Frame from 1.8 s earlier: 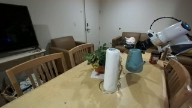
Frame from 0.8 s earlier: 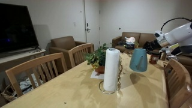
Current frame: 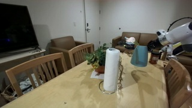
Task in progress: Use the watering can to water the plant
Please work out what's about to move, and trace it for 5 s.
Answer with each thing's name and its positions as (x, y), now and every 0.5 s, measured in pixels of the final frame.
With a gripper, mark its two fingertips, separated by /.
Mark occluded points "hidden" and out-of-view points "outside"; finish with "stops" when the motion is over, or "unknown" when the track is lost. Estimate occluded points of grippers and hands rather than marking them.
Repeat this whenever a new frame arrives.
teal watering can: (140, 56) (139, 52) (138, 47) (142, 44) (145, 41) (145, 40) (148, 39) (149, 35) (149, 31) (147, 29) (147, 27)
gripper: (143, 49)/(143, 50) (145, 47)/(145, 48) (147, 44)/(147, 44) (154, 40)/(153, 40) (158, 35)/(158, 36) (158, 33)/(158, 34) (162, 32)/(162, 33) (163, 27)/(162, 27) (162, 19)/(162, 20) (159, 16)/(158, 17) (158, 14)/(158, 15)

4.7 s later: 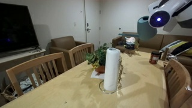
teal watering can: (146, 29) (148, 26) (147, 24) (145, 25) (142, 24) (139, 22) (138, 20) (139, 21) (141, 27) (142, 33) (141, 36)
gripper: (158, 16)/(157, 17) (160, 11)/(160, 12) (161, 9)/(160, 10) (156, 11)/(156, 12) (151, 9)/(151, 10) (147, 5)/(147, 6) (145, 1)/(145, 2) (147, 3)/(147, 4) (152, 13)/(151, 14) (152, 22)/(152, 23) (152, 22)/(152, 23)

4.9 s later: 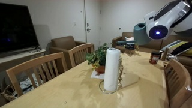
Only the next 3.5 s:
teal watering can: (142, 35) (140, 43) (138, 51) (134, 54) (131, 58) (130, 58) (129, 58) (129, 58)
gripper: (152, 22)/(152, 23) (148, 33)/(148, 34) (147, 43)/(147, 43) (142, 46)/(142, 46) (139, 49)/(139, 50) (138, 51)/(138, 51) (138, 51)/(137, 54) (140, 49)/(136, 56)

